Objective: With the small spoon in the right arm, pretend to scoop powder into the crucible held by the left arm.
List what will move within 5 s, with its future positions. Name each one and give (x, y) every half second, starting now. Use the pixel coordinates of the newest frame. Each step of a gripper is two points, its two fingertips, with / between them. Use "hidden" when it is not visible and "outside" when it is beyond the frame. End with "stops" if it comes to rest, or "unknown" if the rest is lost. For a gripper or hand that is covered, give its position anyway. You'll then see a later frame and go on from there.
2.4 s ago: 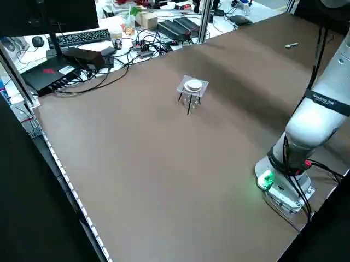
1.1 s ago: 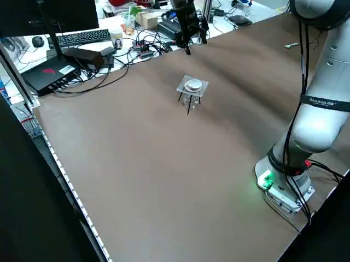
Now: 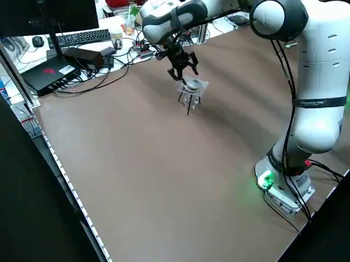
small white crucible: (194, 84) (194, 84) (194, 84) (194, 84) (194, 84) (203, 75) (214, 64) (226, 53) (233, 49) (239, 46) (245, 44)
left gripper: (185, 84)/(197, 74) (186, 86)/(197, 77) (187, 87)/(196, 79) (189, 88)/(196, 82) (191, 87)/(195, 84) (199, 79)/(202, 76) (210, 67)/(213, 65) (221, 56)/(224, 54) (228, 52)/(231, 50) (235, 50)/(237, 48) (241, 47)/(244, 46)

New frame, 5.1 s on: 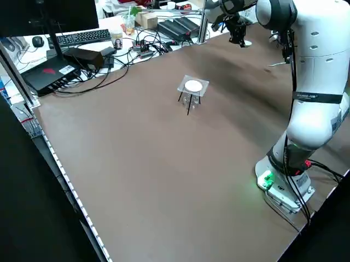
small white crucible: (246, 44) (246, 44) (245, 44) (246, 44) (252, 43) (256, 43) (257, 42) (258, 42) (249, 43) (240, 44) (231, 45)
small spoon: (281, 64) (274, 65) (270, 58) (267, 49) (270, 38) (271, 34) (272, 35) (273, 36) hidden hidden hidden
left gripper: (242, 47)/(244, 45) (242, 47)/(244, 46) (241, 47)/(244, 46) (242, 47)/(245, 46) (249, 47)/(251, 45) (252, 46)/(254, 45) (254, 46)/(256, 44) (255, 45)/(257, 44) (246, 46)/(248, 45) (236, 47)/(239, 45) (226, 49)/(229, 46)
right gripper: (288, 64)/(287, 62) (281, 65)/(281, 63) (276, 59)/(276, 57) (273, 51)/(274, 49) (276, 39)/(277, 37) (278, 35)/(279, 33) (280, 35)/(280, 32) (282, 34)/(281, 32) outside outside outside

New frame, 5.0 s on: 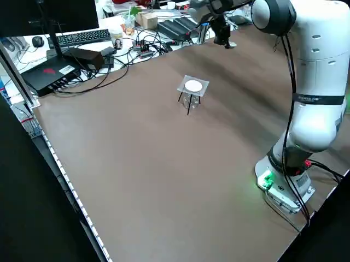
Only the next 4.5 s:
small white crucible: (231, 45) (213, 61) (201, 74) (198, 80) (196, 84) stops
left gripper: (226, 49)/(229, 46) (208, 66)/(211, 63) (196, 79)/(199, 76) (192, 85)/(197, 81) (188, 87)/(195, 80) (183, 79)/(194, 69) (186, 61)/(199, 53) (190, 44)/(204, 39) outside outside

